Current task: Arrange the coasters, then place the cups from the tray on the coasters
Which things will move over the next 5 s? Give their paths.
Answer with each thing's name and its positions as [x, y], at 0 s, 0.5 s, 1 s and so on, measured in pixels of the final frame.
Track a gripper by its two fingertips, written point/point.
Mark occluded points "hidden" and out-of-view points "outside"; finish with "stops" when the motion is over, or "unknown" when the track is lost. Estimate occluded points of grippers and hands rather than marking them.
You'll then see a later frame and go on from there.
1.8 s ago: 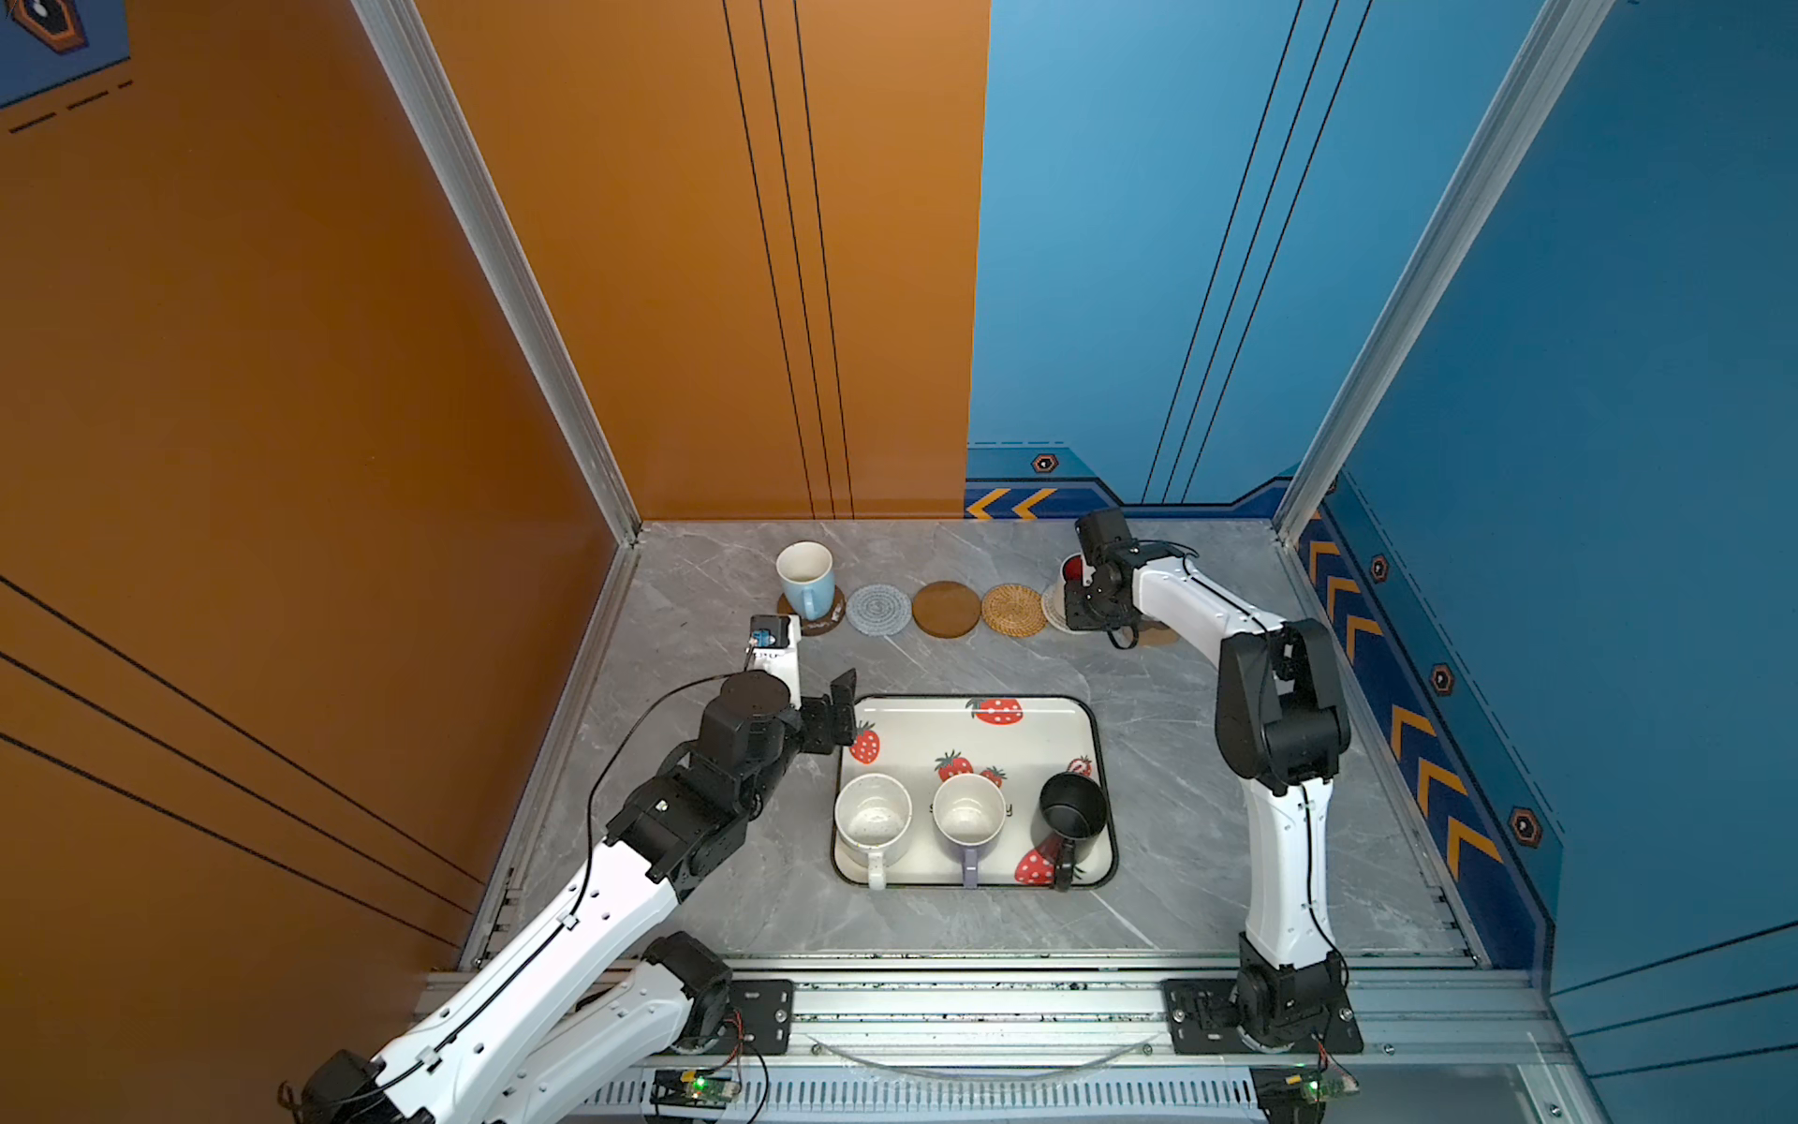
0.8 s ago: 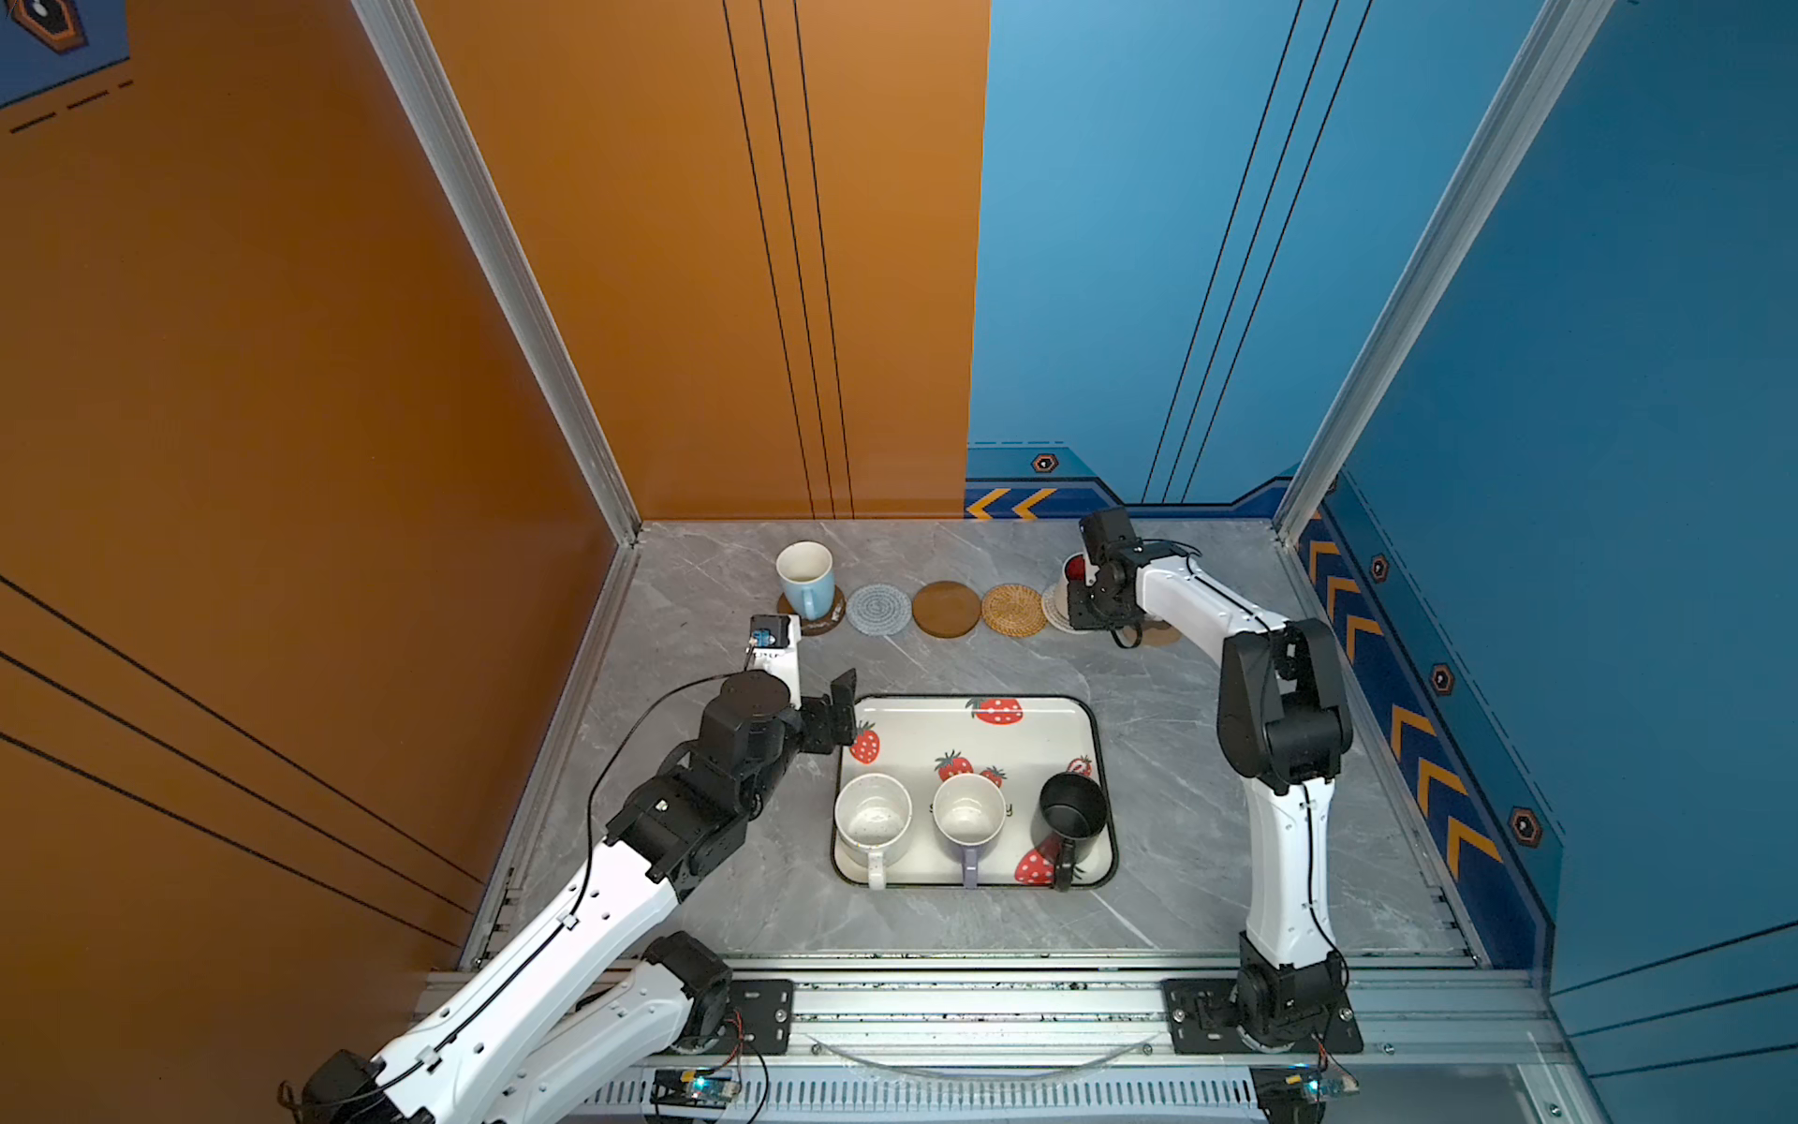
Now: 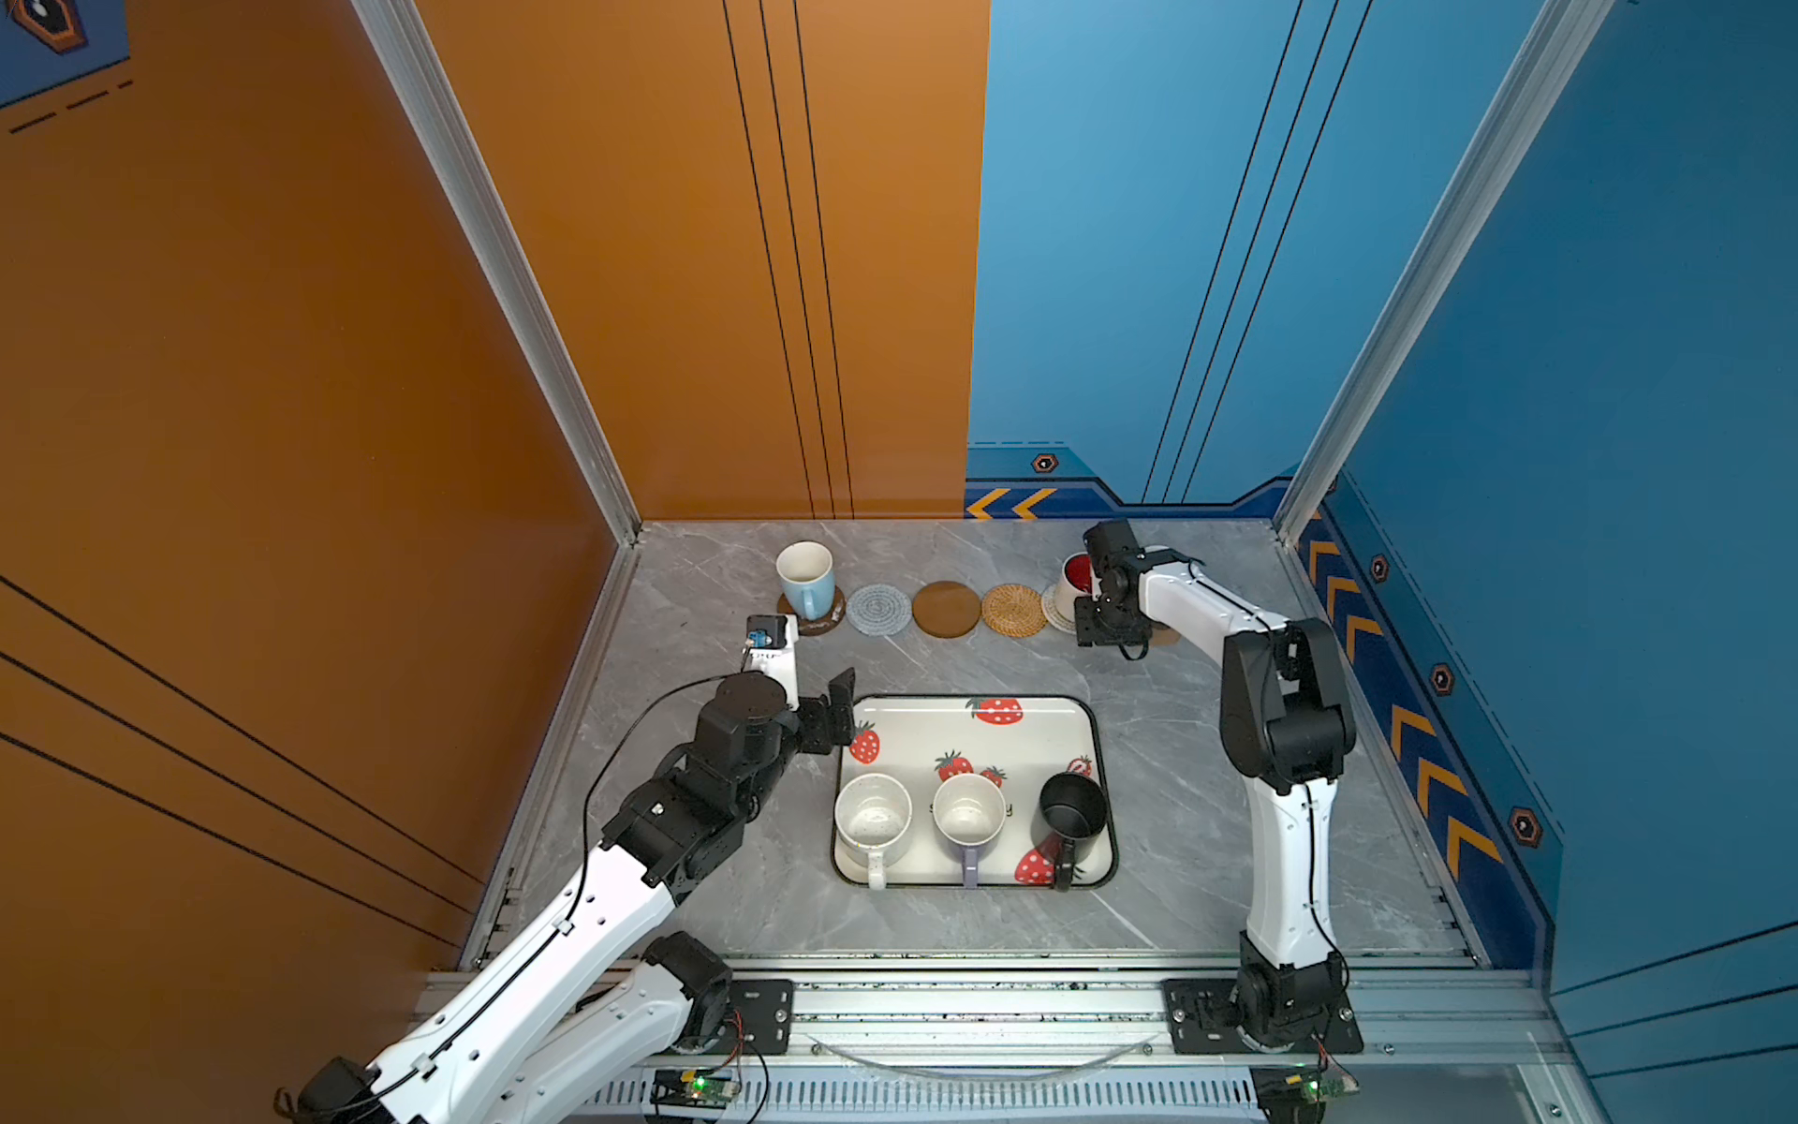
robot's left gripper: [781, 669]/[851, 674] [778, 667]/[849, 672] [778, 668]/[849, 672] [783, 671]/[853, 675] [796, 656]/[865, 657] [818, 692]/[888, 703] [819, 761]/[884, 777] [822, 814]/[882, 832] [826, 854]/[887, 871] [836, 871]/[893, 884] [849, 869]/[900, 877]
robot's right gripper: [1084, 636]/[1116, 635] [1085, 613]/[1132, 613] [1055, 590]/[1114, 588] [1017, 565]/[1082, 569] [1024, 581]/[1093, 591] [1011, 592]/[1079, 595] [985, 605]/[1054, 593] stops

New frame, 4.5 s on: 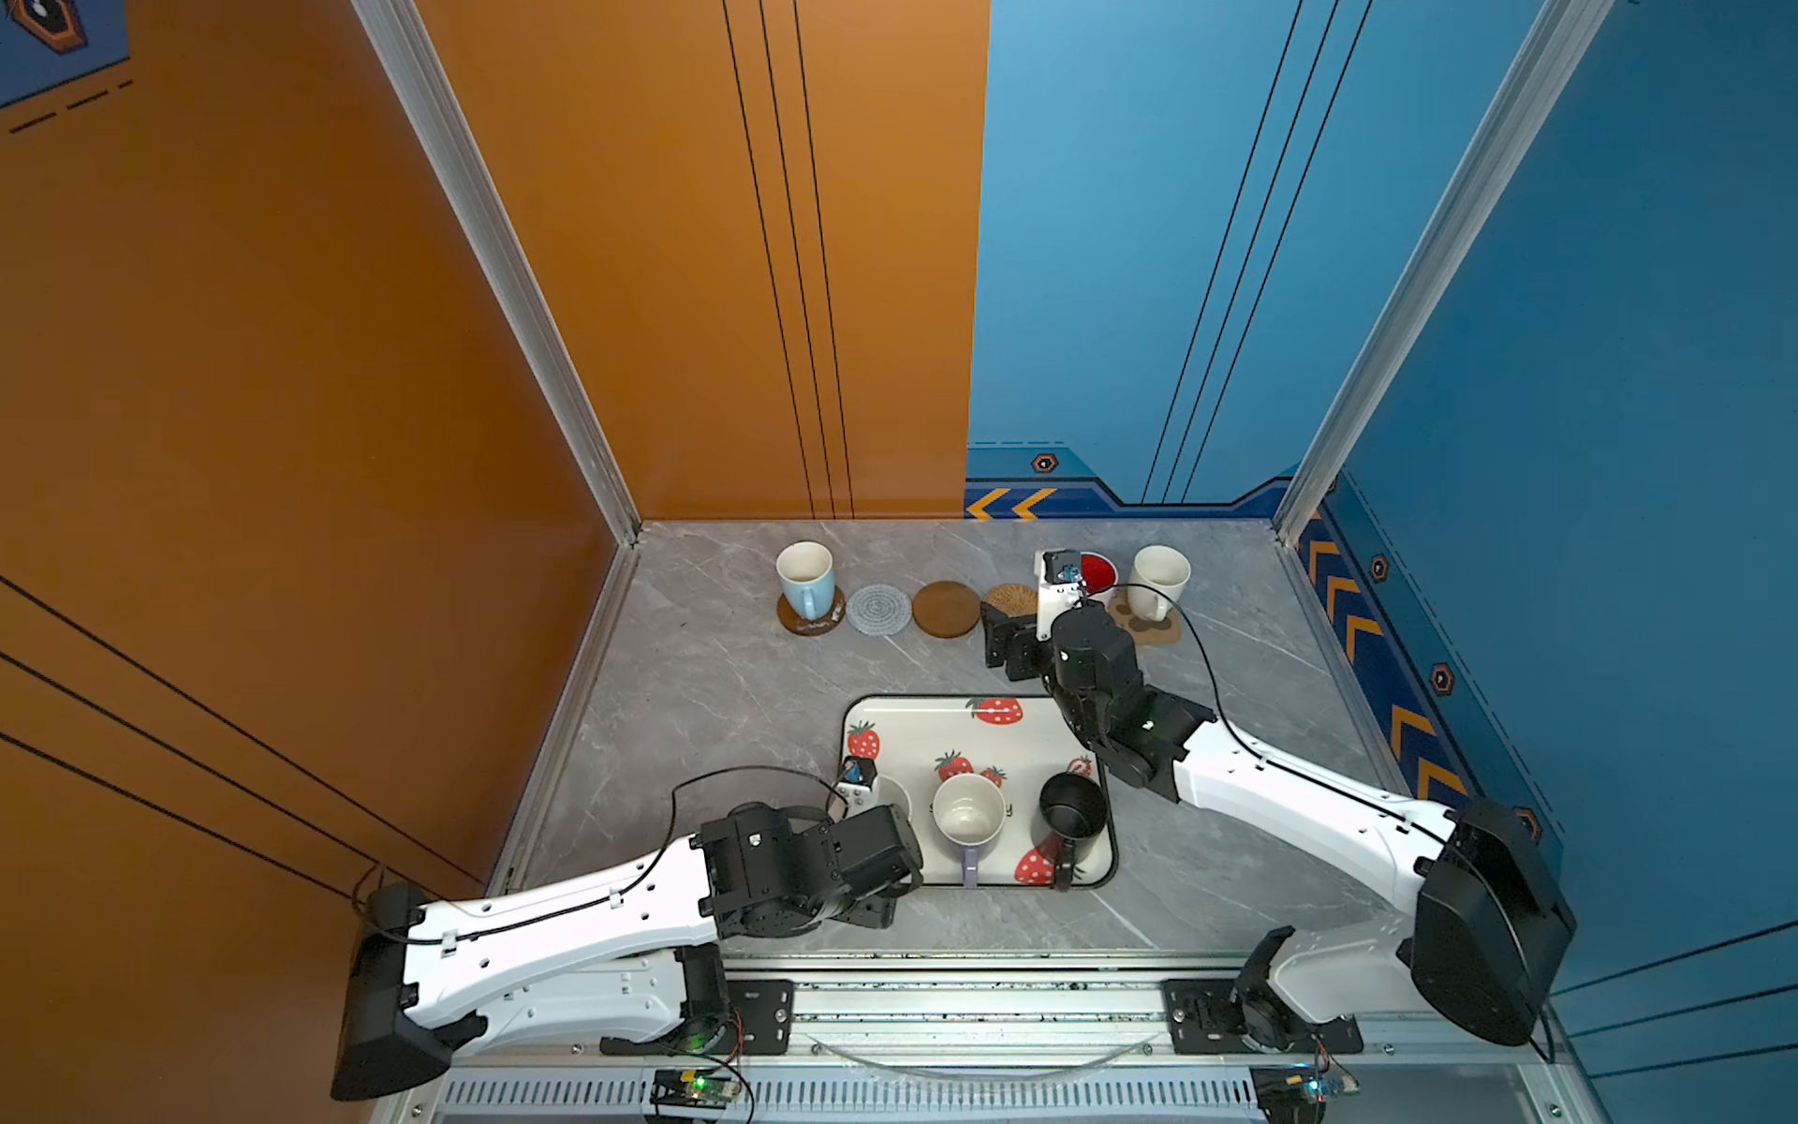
plain white mug: [874, 821] [874, 821] [874, 821] [874, 821] [874, 821] [874, 821] [874, 821] [870, 810] [866, 796] [852, 763] [840, 715]
robot's left gripper: [837, 871]/[893, 883] [849, 870]/[900, 877] [853, 873]/[891, 876] [856, 869]/[888, 870] [858, 867]/[886, 868] [866, 865]/[880, 866] [865, 865]/[879, 865] [857, 864]/[871, 864] [860, 849]/[875, 849] [846, 814]/[860, 814] [826, 761]/[840, 760]

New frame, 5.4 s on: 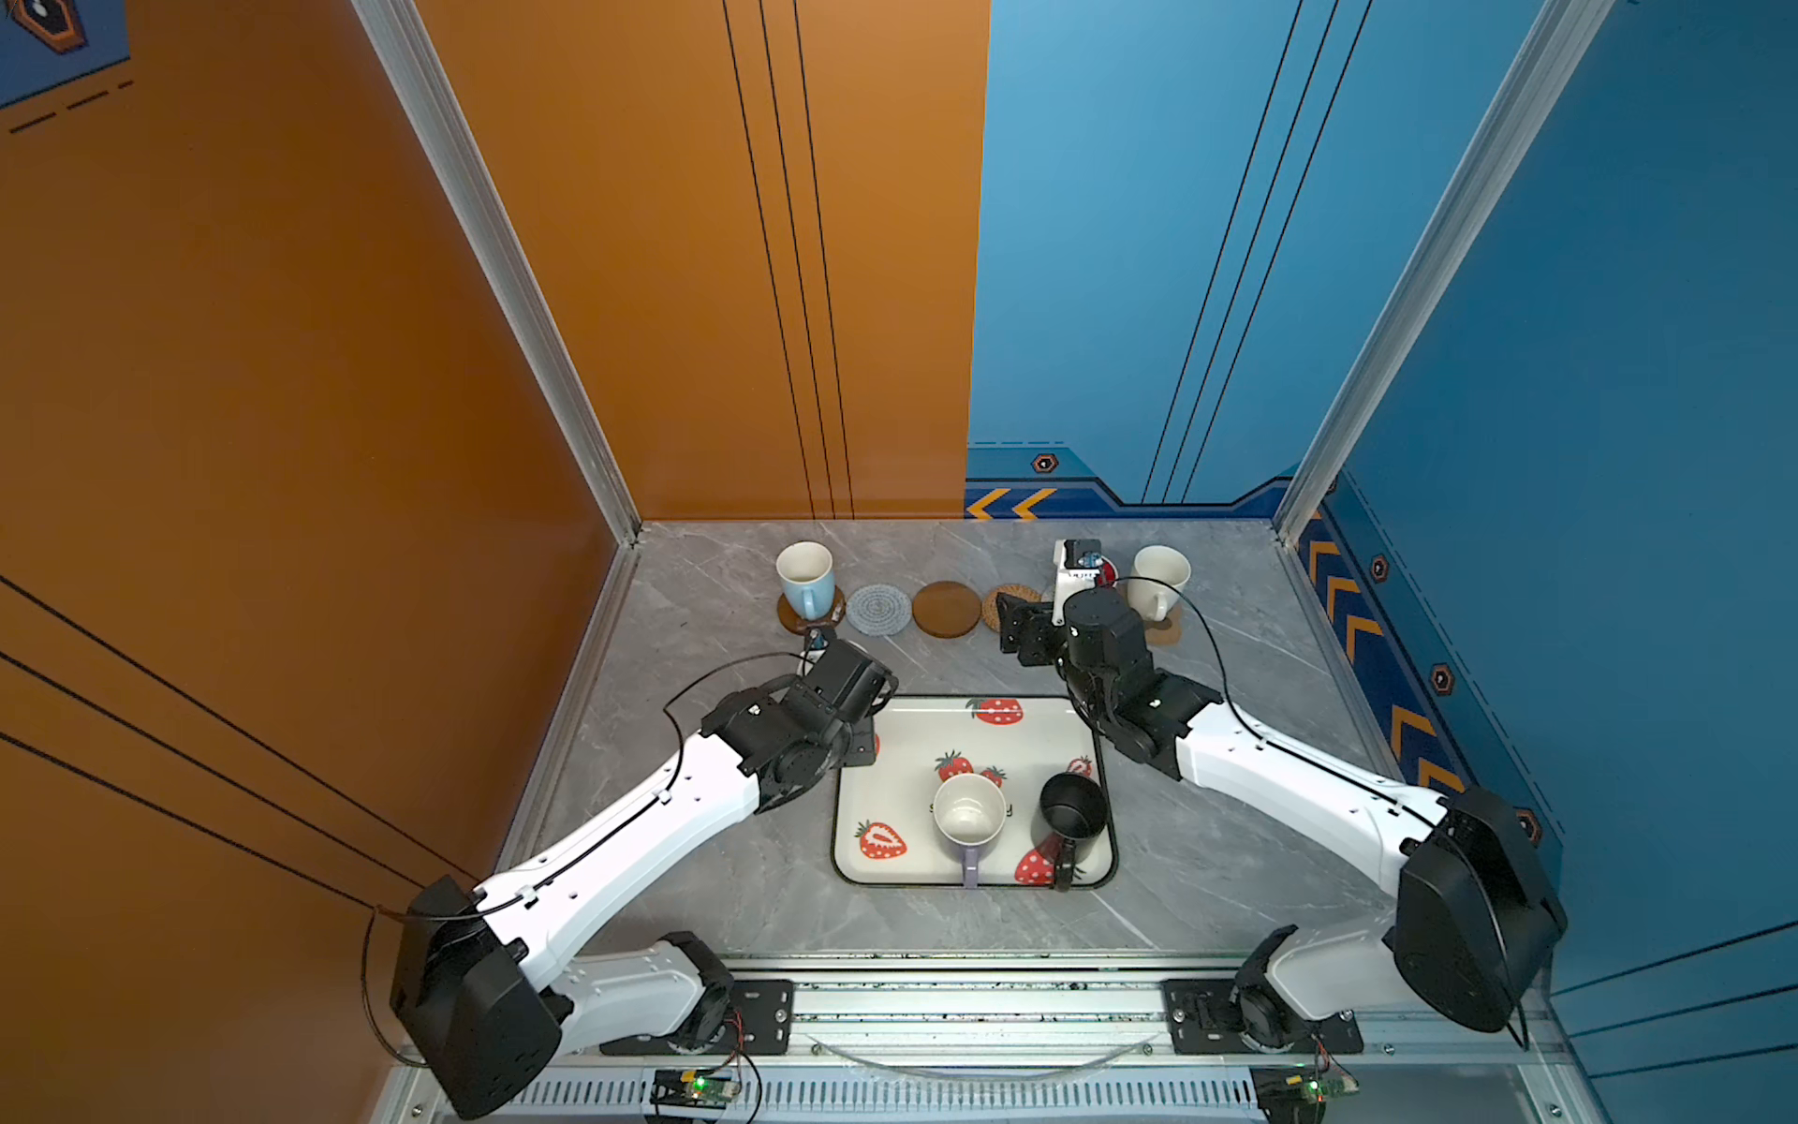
robot's left gripper: [833, 729]/[847, 728] [847, 684]/[860, 683] [859, 640]/[872, 639] [867, 611]/[879, 611] [874, 608]/[885, 607] [869, 605]/[880, 604] [869, 607]/[880, 606] [870, 610]/[881, 609] [870, 610]/[881, 609] [871, 613]/[888, 613] [864, 608]/[900, 608]
robot's right gripper: [1002, 597]/[1063, 595] [1009, 596]/[1069, 595] [1019, 594]/[1079, 593] [1049, 588]/[1111, 591] [1057, 593]/[1117, 597] stops

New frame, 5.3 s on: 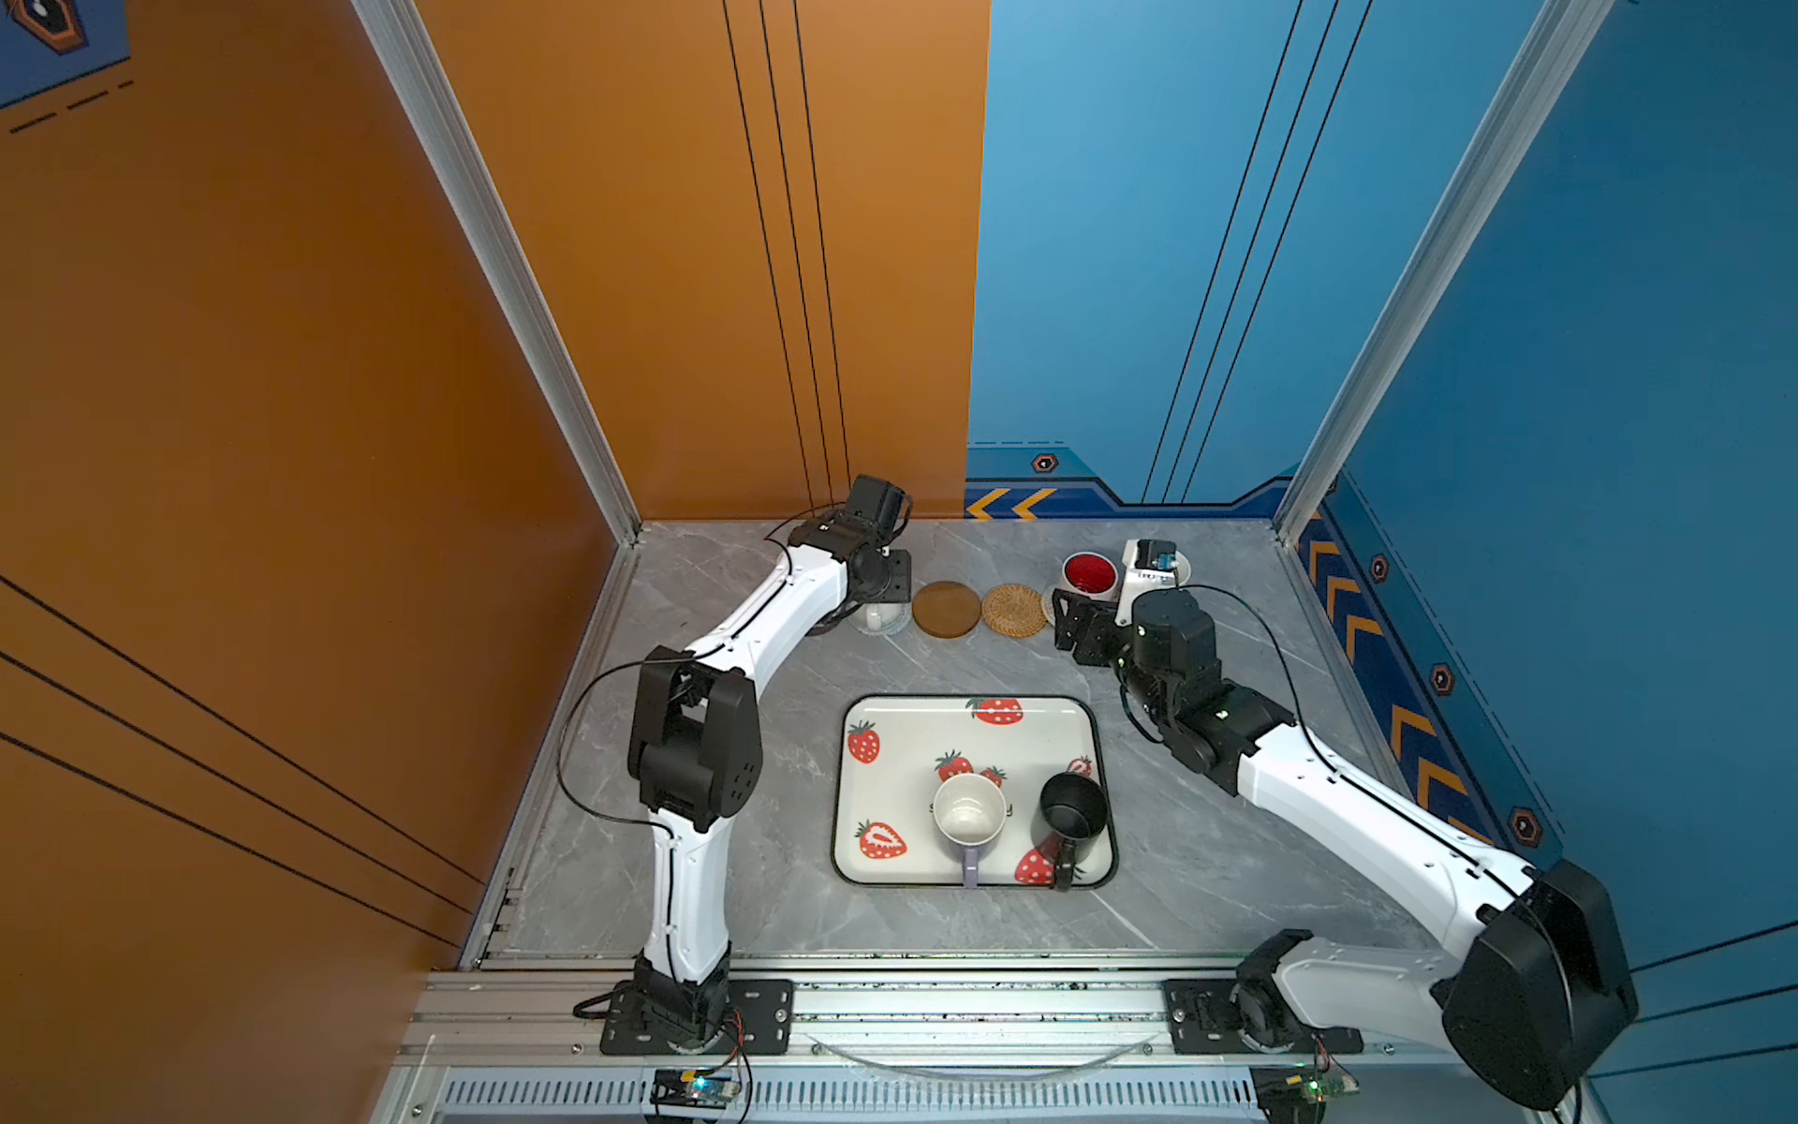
robot's left gripper: [866, 585]/[904, 585] [873, 574]/[916, 578] [859, 609]/[906, 613] [862, 626]/[910, 632] [851, 630]/[902, 637] [852, 634]/[905, 643] [843, 638]/[896, 646] stops
robot's right gripper: [1059, 595]/[1118, 601] [1033, 597]/[1087, 599] [997, 598]/[1053, 594] [978, 638]/[1038, 620] [1028, 714]/[1092, 687] [1062, 777]/[1131, 762] [1062, 848]/[1131, 839] [1051, 859]/[1110, 855] [1047, 865]/[1085, 864] stops

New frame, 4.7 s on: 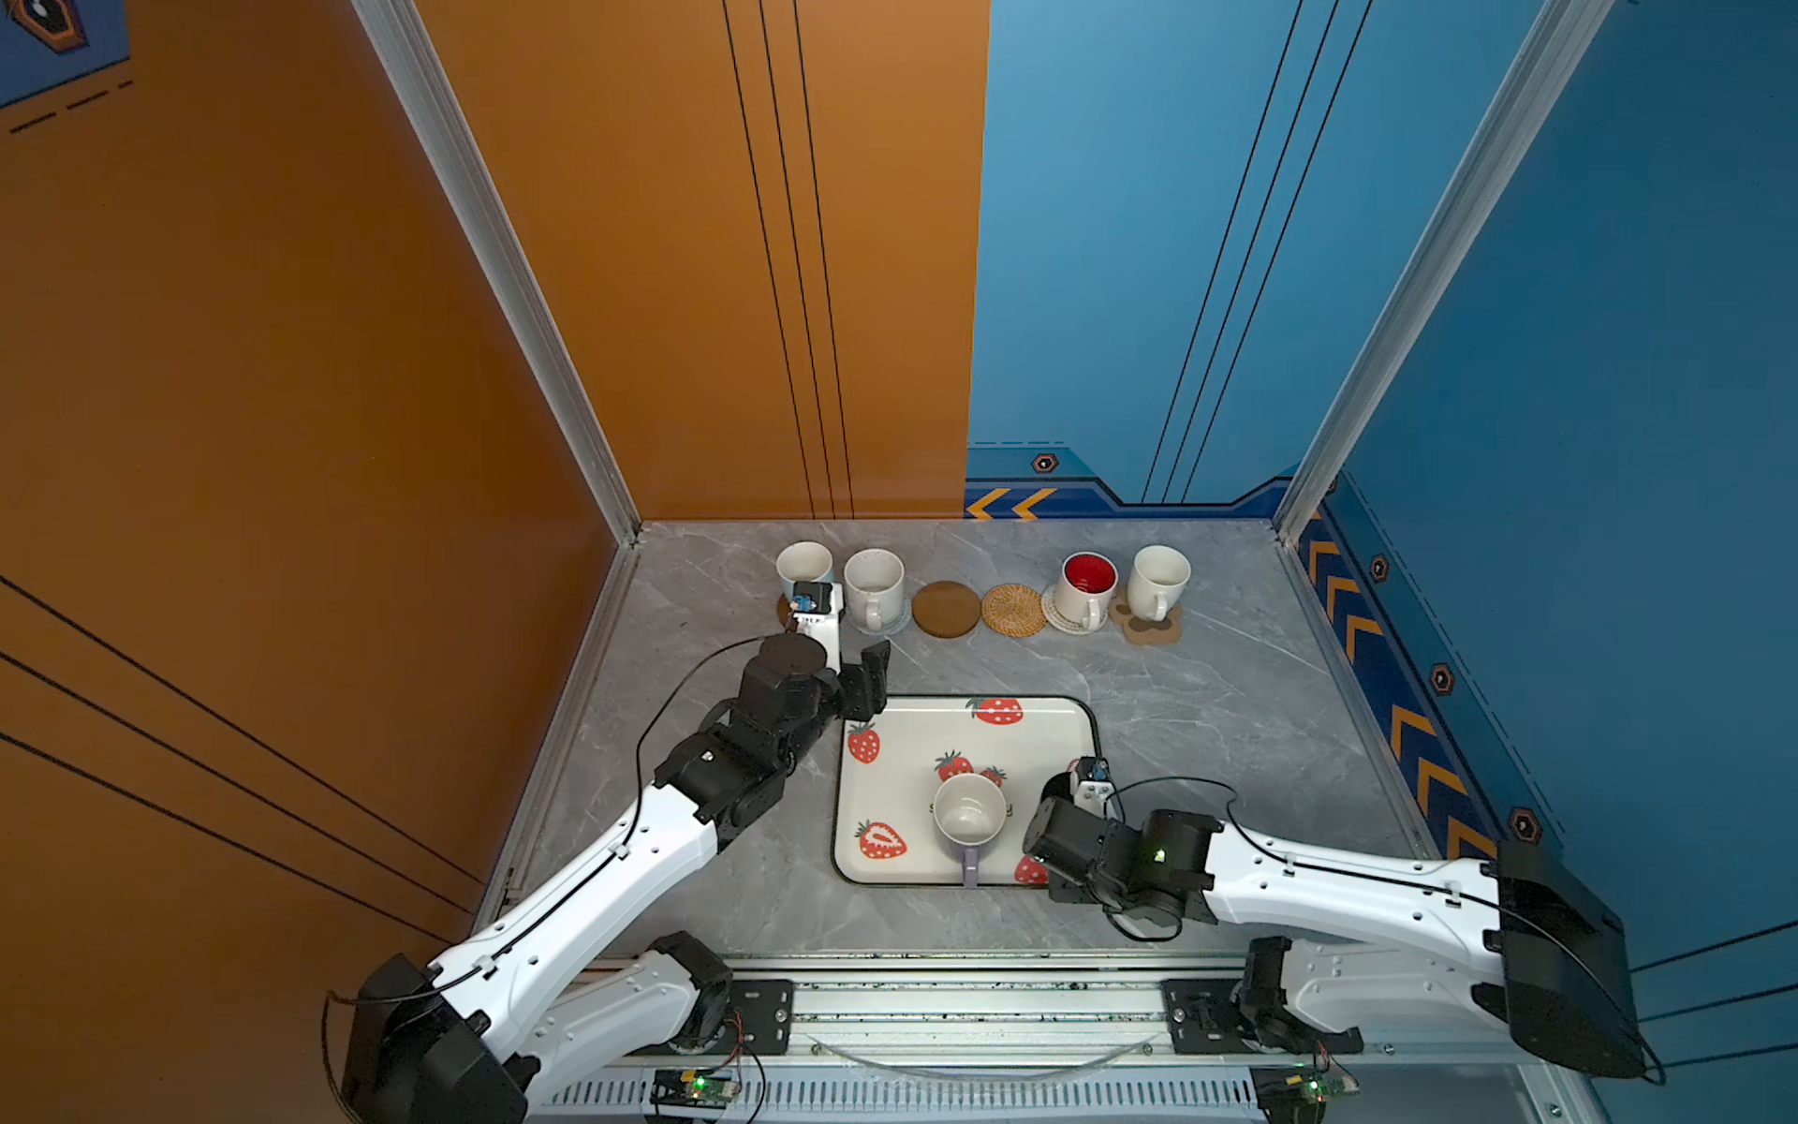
black mug: [1070, 815] [1073, 812] [1073, 809] [1073, 806] [1067, 798] [1060, 772] [1049, 723] [1036, 672] [1020, 627] [1006, 591] [1008, 584]
robot's left gripper: [835, 641]/[887, 646] [835, 641]/[887, 646] [835, 641]/[886, 645] [833, 646]/[884, 650] [827, 646]/[878, 649] [823, 646]/[874, 648] [820, 644]/[872, 646] [813, 649]/[865, 650] [806, 652]/[857, 653] stops
robot's right gripper: [1055, 864]/[1085, 866] [1060, 860]/[1089, 862] [1068, 862]/[1084, 862] [1072, 862]/[1083, 862] [1070, 852]/[1081, 850] [1067, 821]/[1078, 820] [1050, 775]/[1061, 773] [1037, 719]/[1047, 717] [1029, 656]/[1039, 654] [1010, 619]/[1019, 618] [1018, 619]/[1027, 618]

